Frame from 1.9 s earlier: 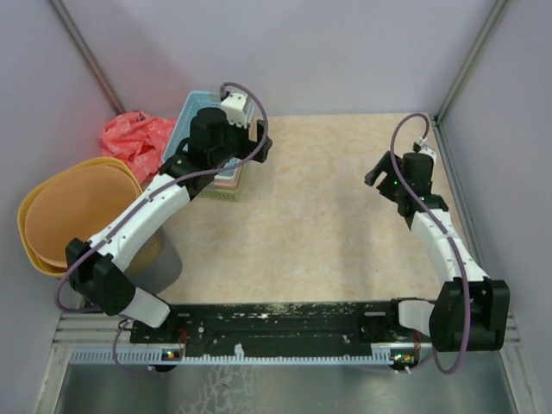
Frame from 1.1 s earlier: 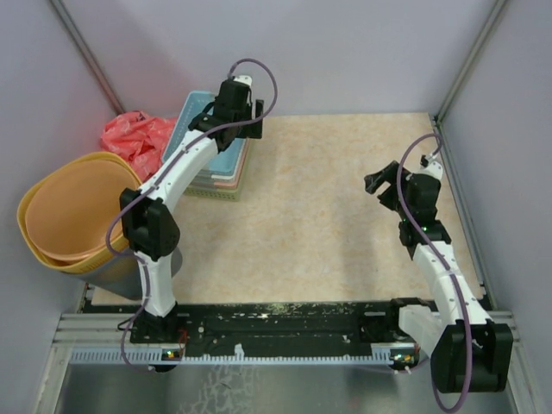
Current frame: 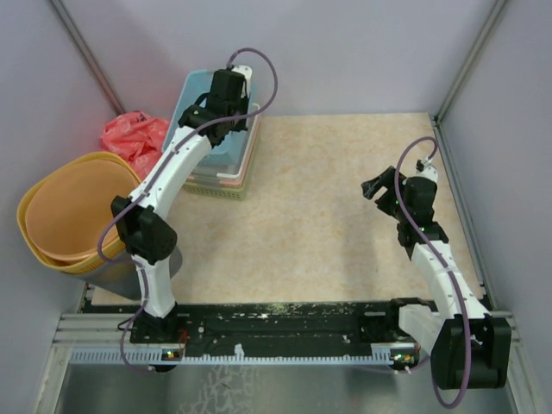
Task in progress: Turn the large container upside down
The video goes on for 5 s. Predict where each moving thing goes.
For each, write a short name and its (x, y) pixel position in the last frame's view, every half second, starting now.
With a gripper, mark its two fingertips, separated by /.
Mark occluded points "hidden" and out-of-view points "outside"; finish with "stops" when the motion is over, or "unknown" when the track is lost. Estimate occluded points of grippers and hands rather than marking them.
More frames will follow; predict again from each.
blue perforated basket: (210, 119) (237, 101) (272, 136) (306, 171) (321, 185) (321, 185) (321, 185) (328, 188) (337, 185) (325, 171) (307, 162)
robot's left gripper: (239, 120)/(239, 120) (297, 107)/(297, 107) (333, 172)/(333, 172) (317, 150)/(344, 160) (253, 124)/(282, 130) (236, 129)/(266, 132) (236, 132)/(266, 135) (238, 134)/(267, 137) (240, 134)/(269, 137) (234, 132)/(263, 134) (229, 129)/(258, 130)
robot's right gripper: (365, 184)/(383, 196) (401, 166)/(423, 183) (477, 178)/(497, 207) (439, 165)/(463, 187) (306, 170)/(332, 179) (285, 167)/(302, 174) (287, 169)/(292, 171) (297, 173)/(304, 174) (308, 182)/(311, 182) (301, 154)/(302, 154) (282, 126)/(282, 127)

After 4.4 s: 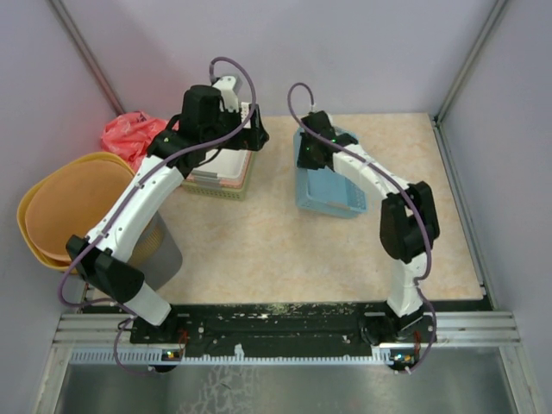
blue perforated basket: (329, 173) (311, 164) (297, 156) (320, 160) (346, 170) (348, 171) (376, 166) (398, 162) (400, 161) (405, 154) (409, 147)
robot's right gripper: (301, 164)/(302, 164) (285, 124)/(285, 125) (294, 138)/(294, 139) (340, 141)/(340, 150) (393, 154)/(405, 168) (293, 155)/(301, 156) (331, 158)/(338, 159) (356, 171)/(365, 172) (371, 201)/(381, 204) (385, 170)/(394, 175) (395, 170)/(405, 177)

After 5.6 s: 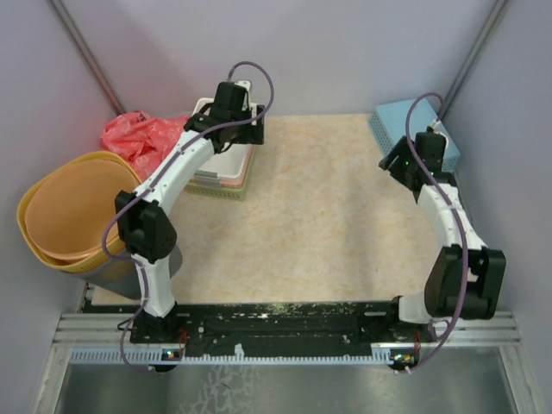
white perforated basket: (219, 144) (218, 141) (238, 127) (293, 120) (344, 162) (361, 192) (345, 194) (342, 196) (337, 204) (337, 196) (336, 183)
robot's left gripper: (235, 136)/(261, 137) (247, 147)/(247, 147) (245, 114)/(245, 114) (307, 130)/(307, 130) (346, 156)/(346, 156) (353, 174)/(353, 174) (332, 175)/(332, 171) (311, 183)/(320, 174) (299, 180)/(315, 175) (300, 198)/(316, 195) (313, 180)/(329, 177)
robot's right gripper: (382, 163)/(397, 174) (378, 174)/(394, 185) (379, 171)/(395, 182) (444, 164)/(463, 184) (464, 154)/(486, 176) (440, 153)/(463, 170) (426, 156)/(449, 172) (390, 179)/(411, 192) (372, 215)/(390, 229) (367, 200)/(370, 204) (378, 163)/(386, 171)

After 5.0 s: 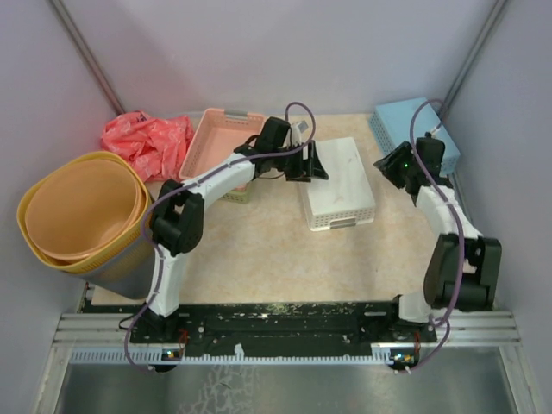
blue perforated basket: (414, 140) (414, 140) (414, 140) (414, 140) (414, 140) (420, 140) (430, 140) stops
white perforated basket: (336, 183) (336, 183) (334, 177) (333, 158) (337, 157) (360, 153) (370, 150) stops
pink perforated basket: (223, 152) (223, 152) (223, 152) (223, 152) (223, 152) (223, 152) (223, 152) (223, 151) (228, 145) (237, 133) (261, 115)
green perforated basket: (223, 162) (223, 162) (223, 162) (223, 162) (223, 162) (223, 162) (223, 162) (223, 162) (231, 161) (242, 159) (248, 161)
robot's left gripper: (312, 181)/(328, 178) (314, 161)/(330, 159) (259, 107)/(282, 107) (261, 132)/(283, 132) (242, 127)/(267, 125) (239, 127)/(265, 124) (232, 133)/(259, 130) (233, 151)/(255, 150) (251, 164)/(252, 164) (254, 135)/(254, 135) (273, 120)/(274, 120)
robot's right gripper: (377, 164)/(384, 172) (339, 203)/(350, 206) (306, 217)/(315, 217) (308, 187)/(318, 189) (282, 155)/(290, 156) (319, 145)/(327, 148) (312, 147)/(324, 151) (339, 162)/(359, 167) (346, 169)/(366, 175) (345, 169)/(366, 175) (366, 164)/(385, 174)

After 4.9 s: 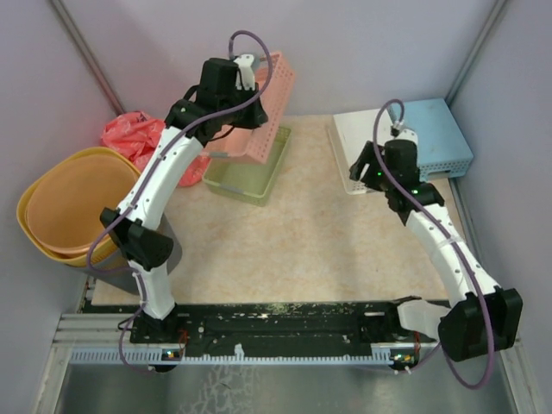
pink perforated basket: (250, 109) (327, 152) (329, 208) (329, 228) (332, 234) (334, 240) (335, 241) stops
green perforated basket: (248, 161) (248, 161) (248, 161) (248, 161) (248, 161) (248, 161) (248, 161) (250, 159) (278, 142) (299, 153) (293, 164)
robot's left gripper: (267, 119)/(267, 119) (318, 156)/(318, 156) (318, 199)/(317, 199) (317, 218)/(317, 218) (325, 205)/(326, 202) (306, 213)/(315, 210) (282, 170)/(302, 174) (270, 182)/(276, 184) (294, 154)/(294, 154) (301, 159)/(301, 159) (290, 162)/(290, 159)
robot's right gripper: (354, 168)/(374, 175) (416, 150)/(433, 166) (417, 150)/(435, 166) (417, 149)/(434, 165) (411, 153)/(428, 169) (407, 154)/(424, 169) (390, 172)/(408, 184) (387, 174)/(404, 187) stops

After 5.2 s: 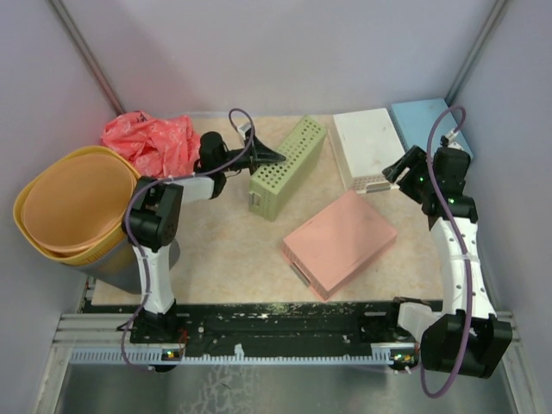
pink perforated basket: (339, 245) (339, 245) (339, 245) (339, 245) (339, 245) (339, 245) (339, 245) (339, 245) (331, 244) (312, 244) (310, 207)
green perforated basket: (287, 167) (285, 166) (275, 161) (257, 160) (240, 158) (228, 149) (221, 151) (227, 153) stops
robot's left gripper: (285, 167)/(284, 158) (267, 160)/(271, 152) (252, 150)/(259, 143) (221, 141)/(234, 136) (219, 136)/(234, 132) (210, 131)/(231, 128) (220, 141)/(240, 138) (289, 181)/(305, 186) (303, 224)/(314, 229) (278, 255)/(292, 257) (276, 206)/(291, 204)
robot's right gripper: (385, 171)/(402, 183) (383, 171)/(400, 183) (308, 177)/(325, 183) (295, 179)/(311, 185) (292, 174)/(299, 176) (259, 143)/(265, 146) (271, 147)/(281, 150) (374, 207)/(389, 217) (372, 251)/(385, 263) (344, 238)/(357, 247) (349, 203)/(365, 212)

